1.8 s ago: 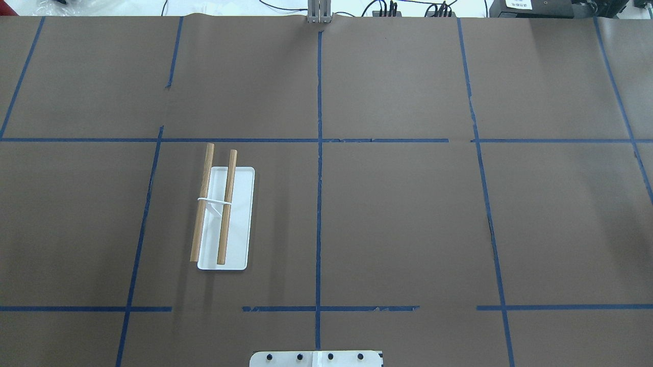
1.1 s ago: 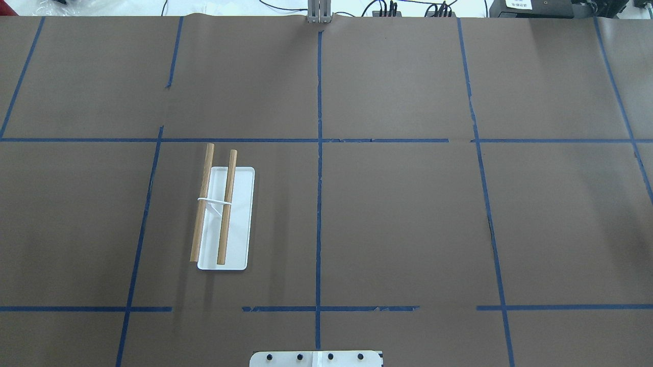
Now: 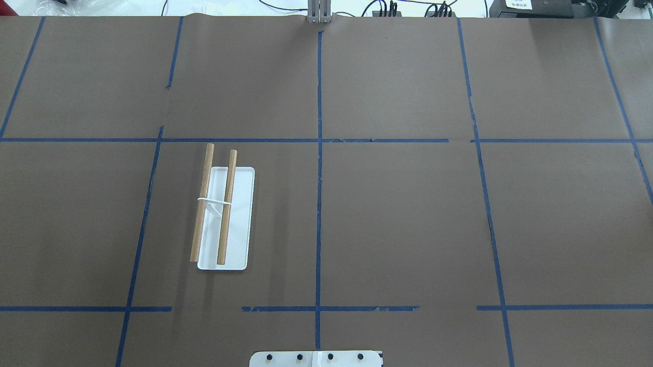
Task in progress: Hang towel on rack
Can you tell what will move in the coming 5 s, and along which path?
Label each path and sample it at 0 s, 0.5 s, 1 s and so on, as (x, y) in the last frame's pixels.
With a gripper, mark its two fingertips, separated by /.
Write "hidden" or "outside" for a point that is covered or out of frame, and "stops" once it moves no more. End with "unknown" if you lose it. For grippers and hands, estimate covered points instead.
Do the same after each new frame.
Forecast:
purple towel: hidden hidden hidden hidden (566, 53) (466, 75) (361, 102) (315, 131) (296, 144) stops
left gripper: outside outside outside outside outside outside (91, 49)/(74, 58) (205, 50)/(186, 66) (281, 62)/(260, 86) (304, 79)/(280, 99) (310, 90)/(287, 106)
right gripper: outside outside outside outside (559, 55)/(557, 49) (461, 83)/(459, 75) (357, 117)/(356, 107) (312, 155)/(311, 145) (294, 170)/(293, 160) stops

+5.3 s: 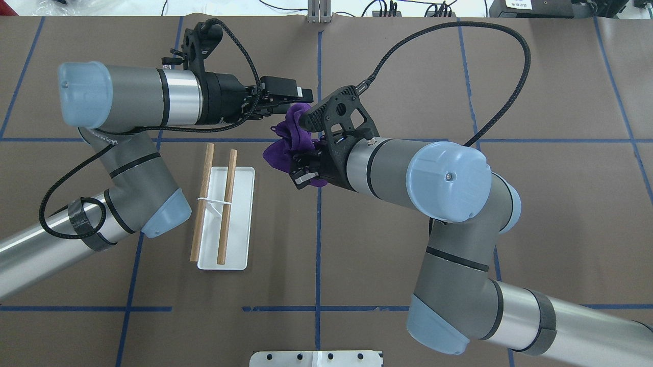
purple towel: (293, 147) (293, 147) (290, 146) (287, 144) (284, 143) (292, 153) (299, 149) (312, 161) (317, 185) (263, 197) (240, 200)
left gripper: (312, 96)/(290, 109) (309, 107)/(297, 115) (308, 109)/(299, 115) (307, 109)/(300, 115) (305, 110)/(301, 115) (307, 109)/(303, 115) (313, 98)/(309, 103) (322, 105)/(318, 110) (323, 126)/(317, 131) (254, 153)/(249, 158) (202, 159)/(198, 164)
right gripper: (292, 173)/(291, 163) (292, 173)/(291, 163) (289, 177)/(287, 165) (285, 182)/(283, 168) (282, 186)/(279, 170) (293, 184)/(289, 168) (415, 166)/(410, 150) (550, 127)/(544, 115) (604, 111)/(598, 98) (652, 100)/(648, 93) (651, 100)/(647, 92)

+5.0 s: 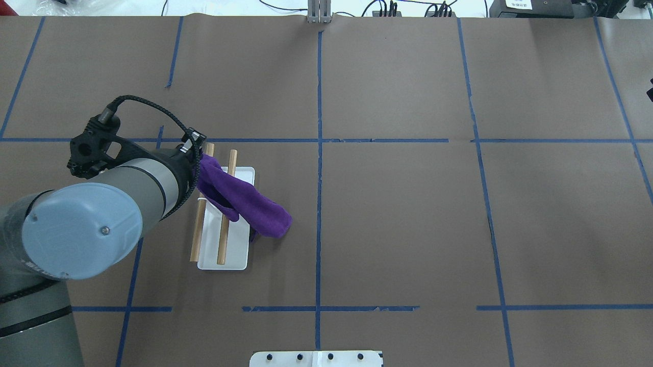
purple towel: (241, 200) (226, 202) (223, 205) (229, 206) stops
left gripper: (203, 159)/(199, 164) (172, 168)/(168, 174) (156, 169)/(149, 182) (151, 159)/(139, 183) (145, 150)/(133, 169) (99, 120)/(94, 131) outside outside outside outside outside

